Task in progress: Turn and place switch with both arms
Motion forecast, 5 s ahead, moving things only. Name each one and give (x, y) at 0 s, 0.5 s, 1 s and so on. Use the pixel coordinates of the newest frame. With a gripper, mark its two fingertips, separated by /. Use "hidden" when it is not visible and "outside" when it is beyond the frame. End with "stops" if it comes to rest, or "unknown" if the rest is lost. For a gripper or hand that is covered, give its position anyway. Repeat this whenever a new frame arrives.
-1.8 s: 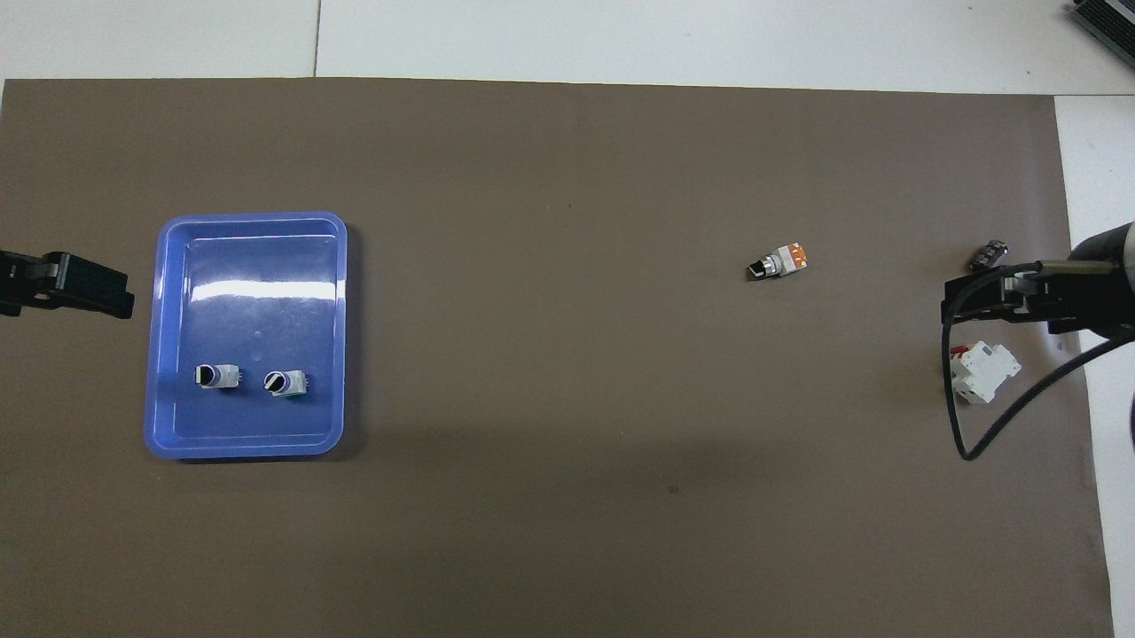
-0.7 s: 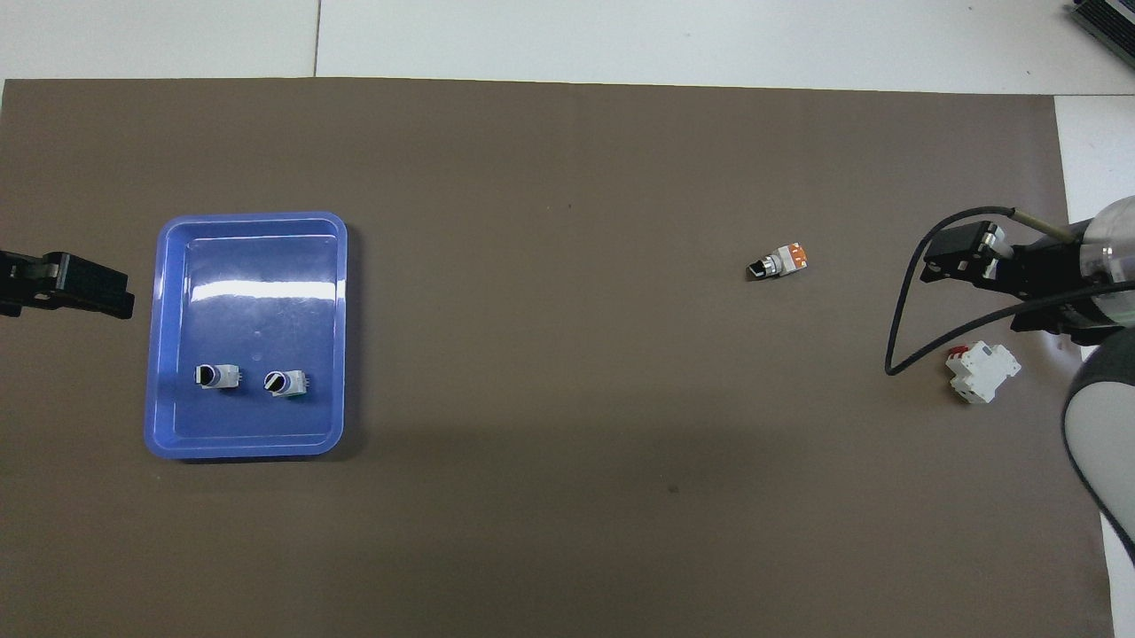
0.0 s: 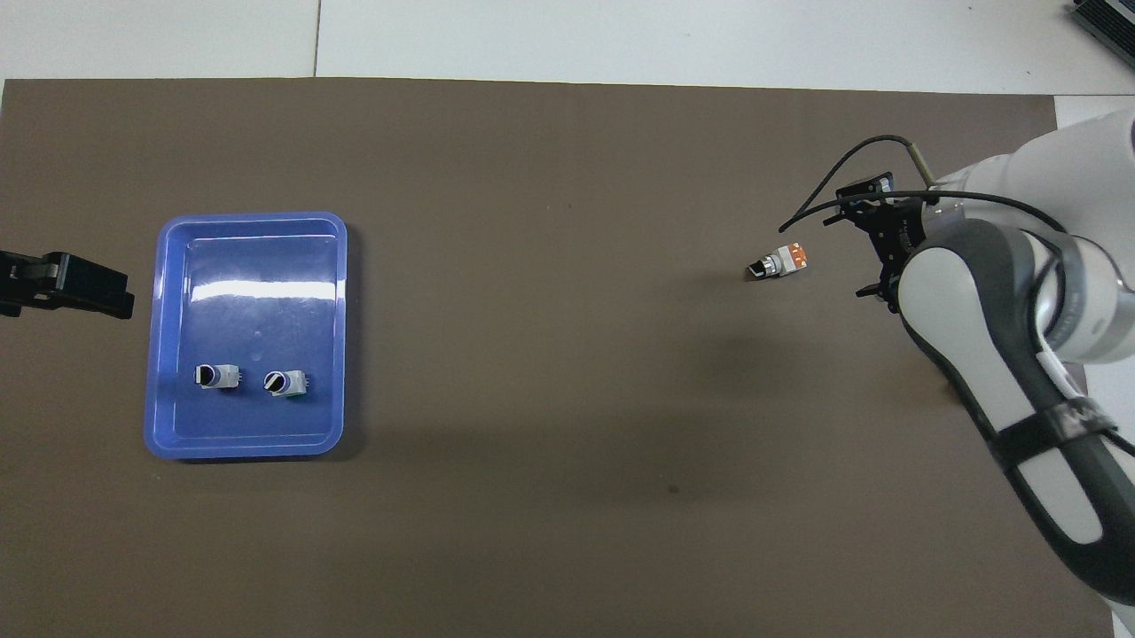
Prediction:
white and orange rotary switch: (778, 262) (778, 262) (778, 262) (779, 261) (773, 256) (761, 241) (698, 238) (582, 244) (472, 278) (419, 305) (407, 314)
robot's left gripper: (120, 305)/(14, 303) (120, 305)/(14, 303) (120, 305)/(14, 303) (120, 305)/(14, 304) (120, 305)/(14, 304) (120, 305)/(14, 304) (120, 305)/(14, 304) (122, 311)/(16, 312) (211, 321)/(153, 340) (282, 292)/(241, 335) (328, 248)/(304, 306)
robot's right gripper: (860, 289)/(829, 223) (800, 291)/(773, 234) (787, 281)/(761, 226) (792, 283)/(769, 231) (786, 270)/(776, 245) (764, 257)/(756, 228) (696, 259)/(691, 224) (585, 266)/(579, 226) (467, 304)/(463, 261) (418, 336)/(416, 292) (415, 340)/(413, 296)

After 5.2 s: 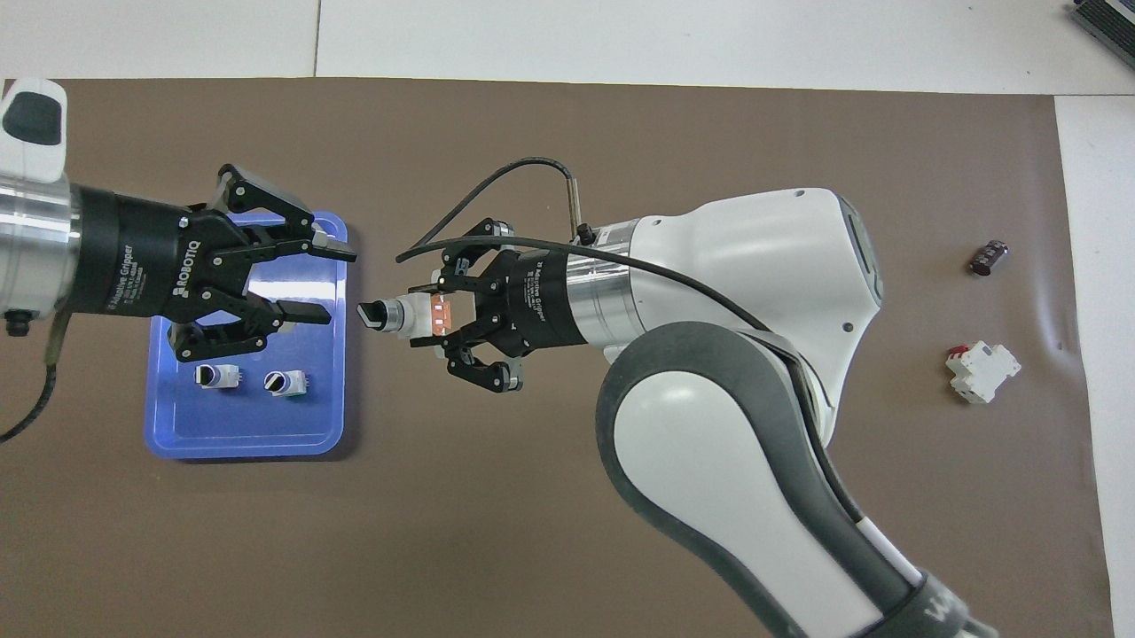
robot's left gripper: (348, 253)/(324, 311) (380, 276)/(363, 317) (381, 283)/(367, 317) (380, 289)/(367, 322) (374, 292)/(361, 325) (373, 289)/(361, 322) (372, 289)/(366, 307) (379, 285)/(372, 309) (377, 295)/(374, 305) (374, 307)/(370, 316) (373, 310)/(368, 316)

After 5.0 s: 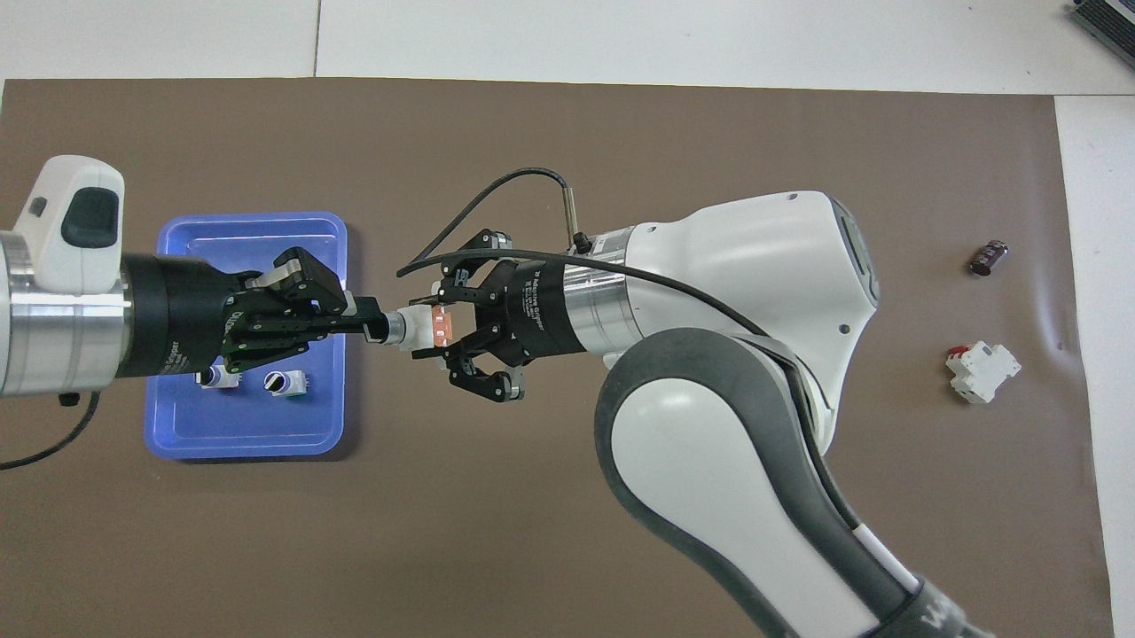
white and orange rotary switch: (410, 328) (402, 337) (397, 346) (395, 356) (397, 354) (396, 352) (395, 351) (397, 350) (396, 364) (362, 368) (312, 359)
robot's left gripper: (373, 310)/(368, 316) (368, 325)/(361, 326) (367, 331)/(359, 330) (360, 347)/(353, 346) (363, 344)/(356, 342) (362, 344)/(355, 341) (362, 344)/(355, 340) (363, 342)/(356, 338) (364, 357)/(358, 353) (350, 364)/(344, 360) (283, 358)/(277, 352)
robot's right gripper: (417, 351)/(414, 308) (408, 364)/(405, 321) (407, 367)/(402, 324) (401, 381)/(396, 338) (403, 378)/(399, 335) (403, 377)/(398, 334) (403, 376)/(398, 333) (403, 375)/(399, 331) (430, 370)/(423, 298) (460, 375)/(449, 275) (541, 364)/(504, 273)

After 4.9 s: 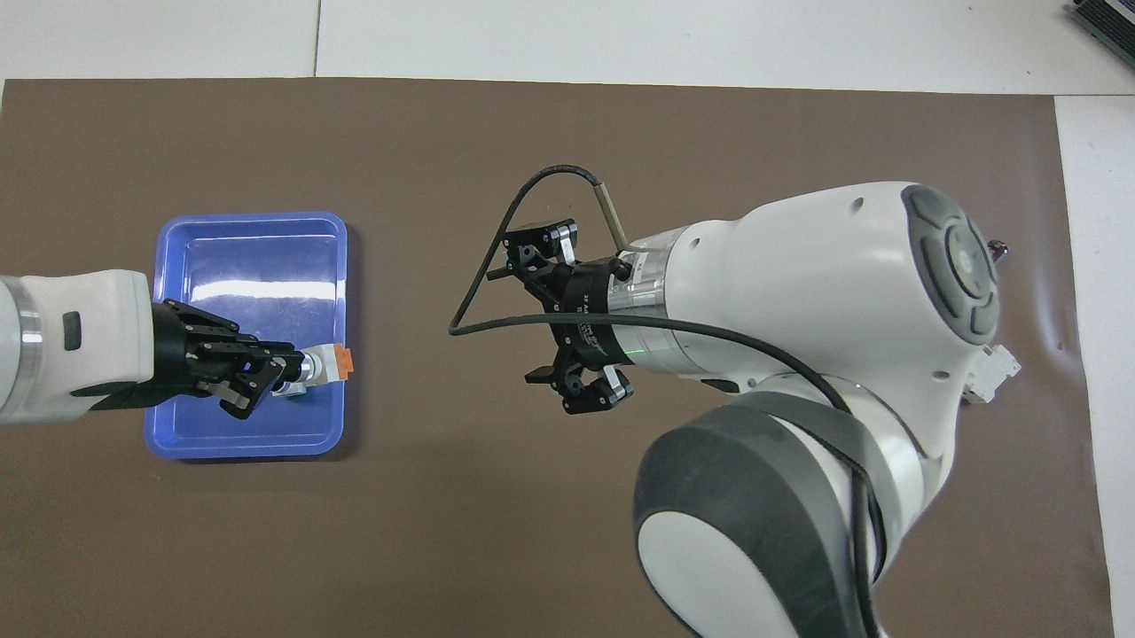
white and orange rotary switch: (319, 365) (257, 314) (271, 301) (270, 315) (272, 329) stops
robot's left gripper: (293, 359)/(287, 354) (240, 307)/(234, 301) (259, 293)/(254, 288) (263, 303)/(258, 297) (269, 323)/(257, 308) (247, 347)/(190, 301) (179, 345)/(98, 317) (147, 289)/(46, 286) (156, 308)/(52, 310) (156, 306)/(50, 313) (127, 304)/(19, 310)
robot's right gripper: (530, 369)/(496, 276) (665, 308)/(604, 242) (857, 276)/(775, 246) (996, 279)/(903, 270) (1046, 298)/(945, 291) (1079, 314)/(977, 309) (1100, 316)/(997, 308) (1116, 320)/(1013, 309) (1102, 319)/(999, 311) (1103, 319)/(1001, 311) (1097, 323)/(993, 316)

